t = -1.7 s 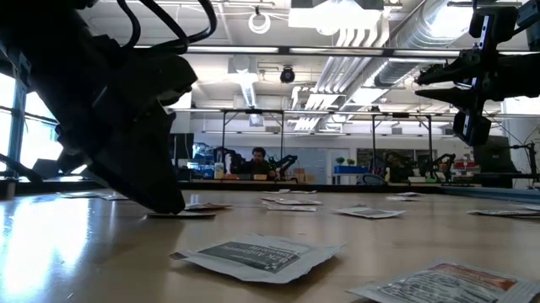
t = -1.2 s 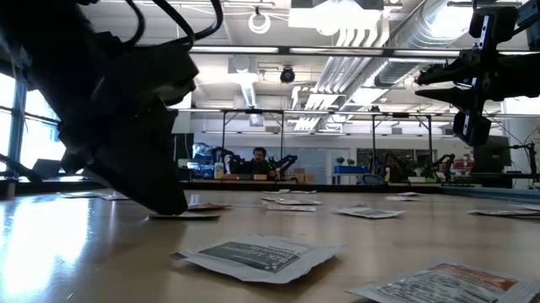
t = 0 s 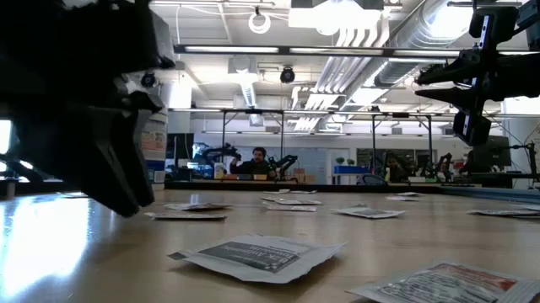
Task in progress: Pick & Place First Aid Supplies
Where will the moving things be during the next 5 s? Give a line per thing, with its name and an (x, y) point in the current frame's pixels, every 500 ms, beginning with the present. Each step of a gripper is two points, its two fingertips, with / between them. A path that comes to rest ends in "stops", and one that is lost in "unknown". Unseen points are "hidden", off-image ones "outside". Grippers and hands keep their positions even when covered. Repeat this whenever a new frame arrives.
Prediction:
flat white sachet: (185, 216) (186, 216) (194, 212) (191, 208) (175, 178) hidden hidden hidden hidden hidden hidden
robot's left gripper: (148, 203)/(135, 212) (159, 220)/(146, 229) (161, 232)/(161, 232) (166, 204)/(166, 204) (134, 150)/(134, 150) outside outside outside outside outside (144, 46)/(140, 35)

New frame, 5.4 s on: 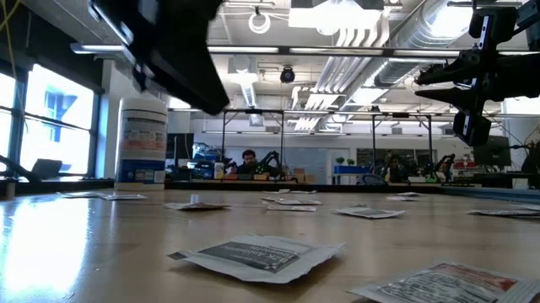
flat white sachet: (291, 208) (291, 208) (299, 208) (314, 209) (310, 208) (291, 207) (291, 207) (278, 205) (262, 204) (237, 165) hidden
robot's left gripper: (223, 114)/(230, 108) (264, 194)/(287, 188) (267, 209)/(292, 203) (267, 213)/(293, 208) (259, 214)/(280, 218) (253, 193)/(275, 195) (251, 198)/(274, 197) (254, 213)/(265, 214) (250, 207)/(250, 207) (237, 173)/(237, 173) (116, 76)/(116, 76)

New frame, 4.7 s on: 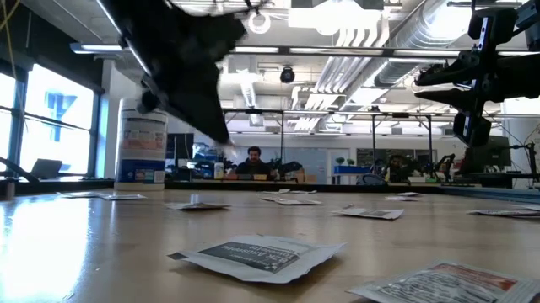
small white sachet: (275, 199) (275, 199) (275, 199) (275, 199) (275, 199) (275, 199) (275, 199) (275, 199) (275, 199) (275, 199) (258, 199)
robot's left gripper: (225, 141)/(225, 141) outside outside outside outside (117, 63)/(122, 60) (184, 99)/(191, 98) (244, 160)/(252, 160) (262, 173)/(278, 170) (257, 203)/(274, 202) (230, 210)/(245, 214)

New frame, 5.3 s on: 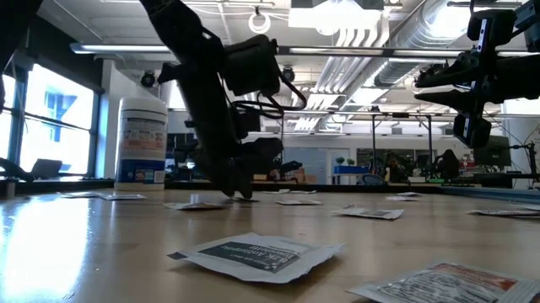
small white sachet: (241, 199) (211, 202) (214, 201) (217, 202) (219, 207) (223, 208) (228, 206) (233, 204) (210, 194) (194, 195) (195, 200)
puffy white sachet: (197, 206) (197, 206) (193, 206) (189, 206) (186, 206) (189, 206) (195, 206) (201, 205) stops
robot's left gripper: (220, 213)/(235, 218) (210, 200)/(222, 201) (199, 204)/(210, 206) (200, 197)/(211, 198) (208, 192)/(221, 192) (214, 203)/(227, 204) (216, 199)/(229, 201) (219, 200)/(220, 200) (211, 169)/(211, 169) (164, 150)/(164, 150) (171, 189)/(183, 188)

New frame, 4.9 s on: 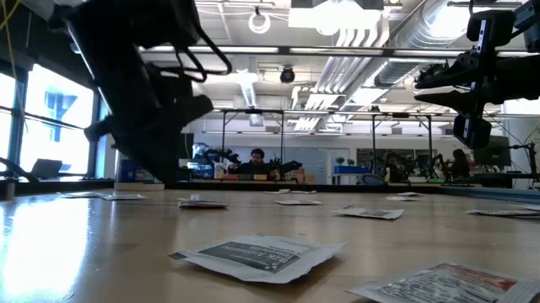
small white sachet: (195, 200) (195, 200) (195, 200) (193, 183) (147, 149) (15, 89) hidden hidden hidden hidden hidden
robot's left gripper: (168, 181)/(177, 181) (177, 201)/(191, 199) (183, 212)/(193, 212) (188, 206)/(188, 206) (168, 139)/(168, 139) outside outside outside outside outside (253, 75)/(235, 36)

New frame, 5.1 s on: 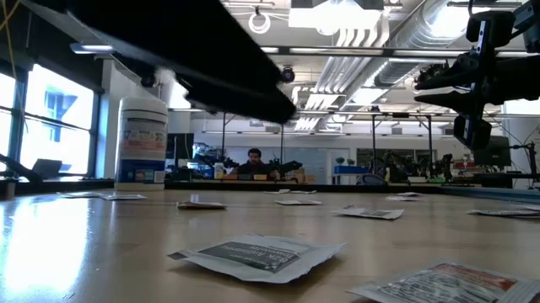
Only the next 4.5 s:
white sachet with dark print: (369, 214) (369, 214) hidden (369, 214) (355, 213) (348, 212) stops
white sachet with red label: (447, 288) (449, 287) (460, 285) (404, 247) (324, 218) (225, 218) (199, 221) stops
robot's left gripper: (292, 114)/(278, 82) (415, 243)/(418, 277) (461, 275)/outside (375, 241)/(389, 257) (307, 238)/(316, 253) (216, 216)/(206, 235) (209, 166)/(204, 174) (189, 208)/(180, 230) (190, 214)/(172, 239) (187, 228)/(161, 243)

